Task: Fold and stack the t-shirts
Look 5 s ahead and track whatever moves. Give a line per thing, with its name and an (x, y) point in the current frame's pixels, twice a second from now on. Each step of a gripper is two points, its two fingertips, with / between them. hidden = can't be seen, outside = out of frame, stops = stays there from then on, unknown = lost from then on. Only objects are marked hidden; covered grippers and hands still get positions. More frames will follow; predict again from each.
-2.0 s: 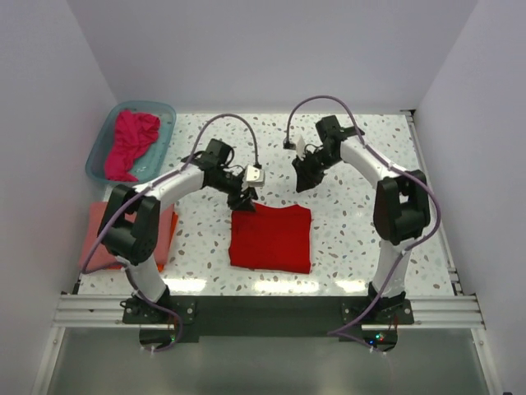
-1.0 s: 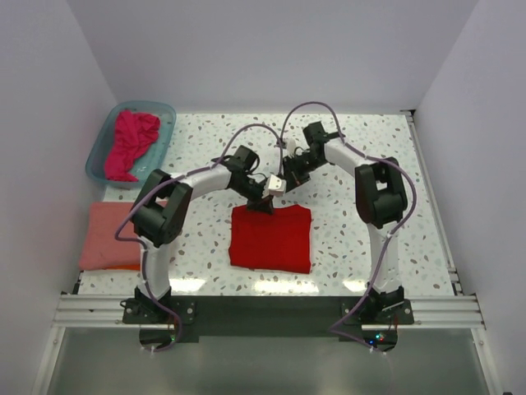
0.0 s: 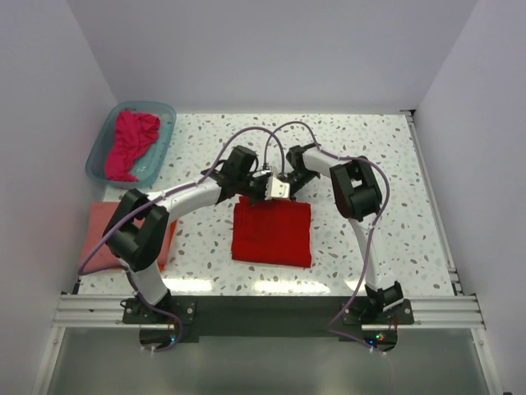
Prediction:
folded red t-shirt: (272, 233) (272, 233) (273, 231) (273, 230) (273, 230) (273, 230) (272, 226) (270, 211) (271, 204) stops
robot's left gripper: (277, 198)/(277, 198) (272, 188)/(272, 198) (250, 180)/(252, 192) (251, 184)/(254, 193) (251, 193)/(253, 200) (249, 197)/(250, 199) (241, 193)/(241, 193) (237, 186)/(237, 186) (223, 168)/(228, 173) (251, 186)/(256, 187) (240, 202)/(244, 201)
robot's right gripper: (271, 219)/(271, 219) (274, 212)/(275, 211) (290, 183)/(295, 175) (305, 200)/(310, 193) (304, 203)/(308, 198) (308, 210)/(310, 207) (310, 205)/(310, 205) (308, 188)/(308, 188) (305, 176)/(312, 169) (289, 194)/(292, 193) (293, 212)/(296, 213)

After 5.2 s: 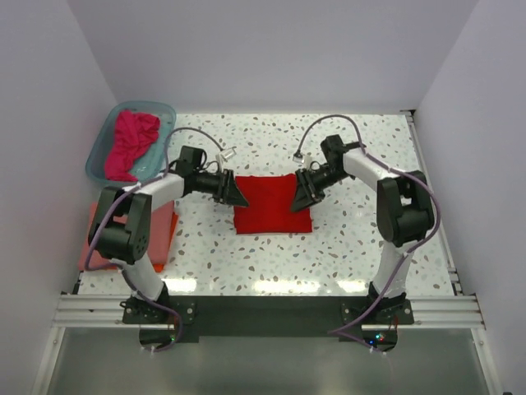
folded red t-shirt: (273, 204) (273, 204) (273, 204) (273, 204) (274, 204) (276, 202) (273, 206) (270, 210) (264, 213) (249, 210) (223, 215)
robot's left gripper: (247, 205)/(250, 205) (248, 237)/(251, 234) (209, 201)/(216, 201) (184, 208)/(199, 202) (183, 210)/(198, 204) (187, 211)/(202, 205) (216, 214)/(229, 203) (237, 220)/(247, 208) (249, 225)/(251, 223) (235, 212)/(237, 211) (208, 216)/(210, 216)
robot's right gripper: (290, 212)/(294, 212) (296, 231)/(299, 233) (281, 215)/(287, 209) (238, 241)/(241, 229) (237, 237)/(238, 231) (240, 227)/(240, 227) (234, 222)/(234, 222) (232, 223)/(232, 223) (230, 230)/(230, 230) (239, 222)/(248, 201) (261, 220)/(271, 196)

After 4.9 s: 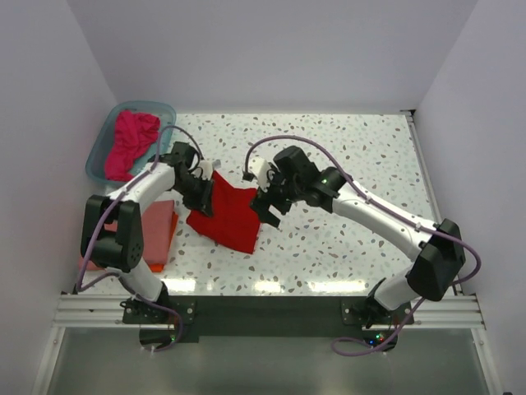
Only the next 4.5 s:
folded red t-shirt: (226, 215) (198, 219) (173, 217) (162, 210) (156, 210) (148, 218) (140, 224) (135, 228) (131, 229) (131, 229)
robot's left gripper: (210, 216)/(213, 216) (179, 217)/(181, 218) (164, 223)/(166, 223) (155, 208)/(158, 209) (146, 216)/(149, 217) (131, 217)/(134, 218) (114, 227)/(117, 228) (79, 217)/(103, 224) (123, 149)/(150, 163) (213, 162)/(233, 176)
robot's right gripper: (259, 219)/(269, 195) (273, 227)/(282, 202) (278, 231)/(286, 206) (280, 232)/(288, 207) (282, 234)/(289, 209) (282, 234)/(289, 209) (282, 234)/(289, 209) (283, 235)/(291, 208) (288, 204)/(304, 182) (320, 186)/(342, 176)

